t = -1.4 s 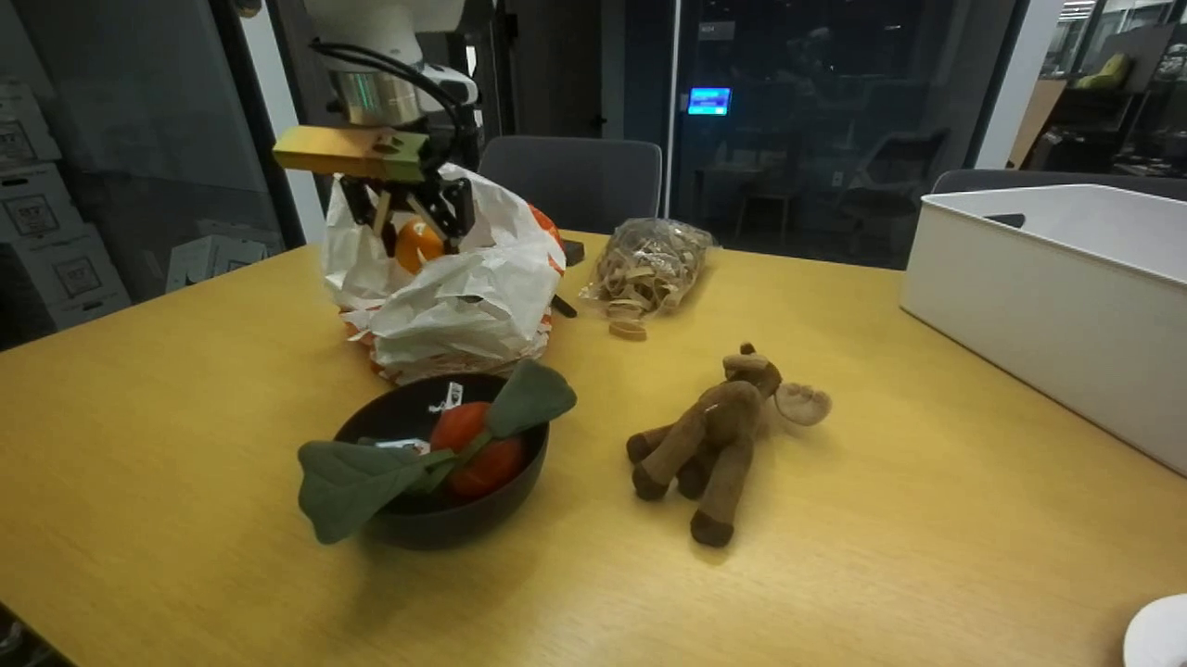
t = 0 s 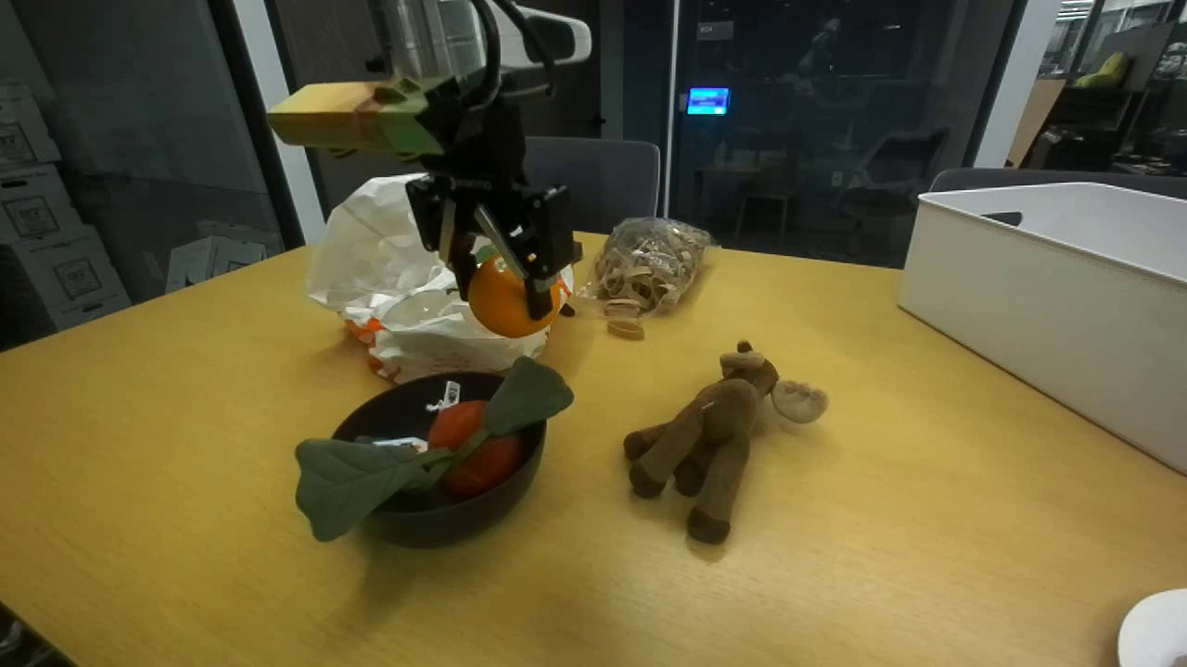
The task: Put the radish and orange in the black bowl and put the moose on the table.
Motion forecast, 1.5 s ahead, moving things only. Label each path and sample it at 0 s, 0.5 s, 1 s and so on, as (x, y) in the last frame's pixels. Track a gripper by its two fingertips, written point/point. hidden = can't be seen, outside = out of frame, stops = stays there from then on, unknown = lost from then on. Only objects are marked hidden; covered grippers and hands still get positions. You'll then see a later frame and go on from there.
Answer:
orange: (512, 296) (448, 343) (395, 418) (399, 415)
gripper: (539, 319)/(475, 303) (473, 365)/(407, 346) (444, 375)/(361, 355) (458, 330)/(377, 321)

